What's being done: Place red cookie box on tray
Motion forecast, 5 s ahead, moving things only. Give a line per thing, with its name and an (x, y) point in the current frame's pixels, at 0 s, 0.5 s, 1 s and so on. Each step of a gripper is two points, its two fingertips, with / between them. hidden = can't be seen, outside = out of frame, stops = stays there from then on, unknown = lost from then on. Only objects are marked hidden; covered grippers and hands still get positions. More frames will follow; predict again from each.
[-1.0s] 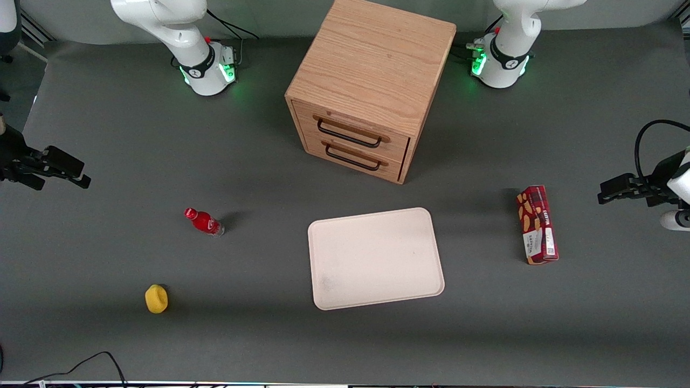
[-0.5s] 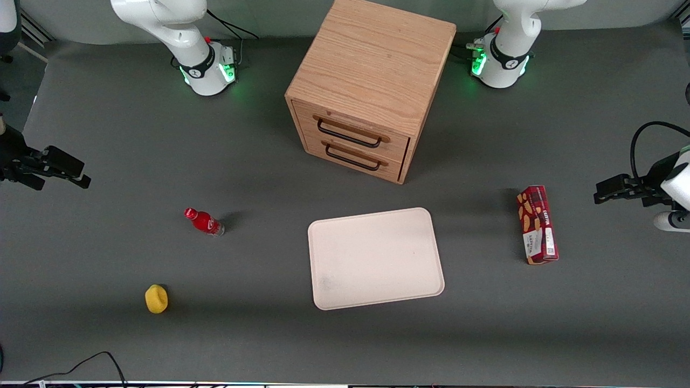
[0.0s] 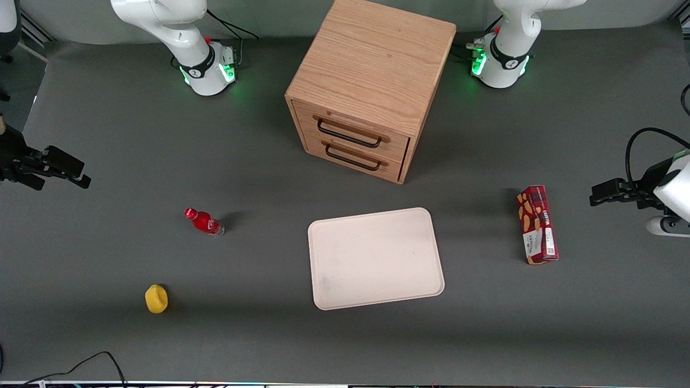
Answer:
red cookie box: (538, 224) (538, 224) (538, 224) (538, 224) (538, 224) (538, 224) (538, 224) (538, 225) (505, 222) (454, 228) (427, 237)
gripper: (593, 202)/(637, 204) (589, 202)/(633, 205) (588, 202)/(632, 205) (578, 206)/(619, 209) (564, 210)/(601, 213) (559, 217)/(595, 220) (538, 236)/(568, 239) (538, 236)/(544, 237) (517, 236)/(522, 235) (440, 243)/(444, 242) (426, 254)/(430, 254)

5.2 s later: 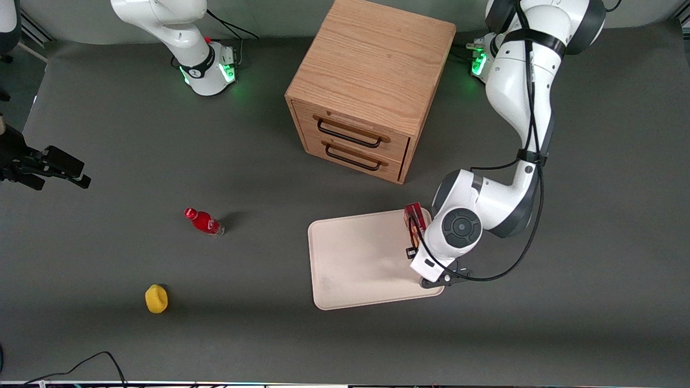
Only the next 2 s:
gripper: (424, 254)/(428, 253) (417, 257)/(438, 253) (470, 240)/(507, 234) (565, 219)/(607, 217) (597, 181)/(642, 182)

